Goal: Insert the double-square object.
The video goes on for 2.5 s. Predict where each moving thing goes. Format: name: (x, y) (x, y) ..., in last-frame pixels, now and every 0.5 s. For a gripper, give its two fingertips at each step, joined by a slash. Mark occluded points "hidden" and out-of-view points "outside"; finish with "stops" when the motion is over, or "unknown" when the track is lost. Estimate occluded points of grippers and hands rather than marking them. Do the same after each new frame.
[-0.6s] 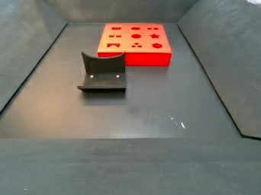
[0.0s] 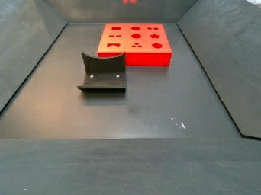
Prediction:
red double-square peg: (130, 1) (121, 7) (117, 12) (116, 17) (116, 21) (116, 26)
robot gripper: outside (109, 1)/(125, 1) (109, 5)/(125, 5) (108, 12)/(124, 12) (108, 17)/(123, 17) (108, 23)/(123, 23)

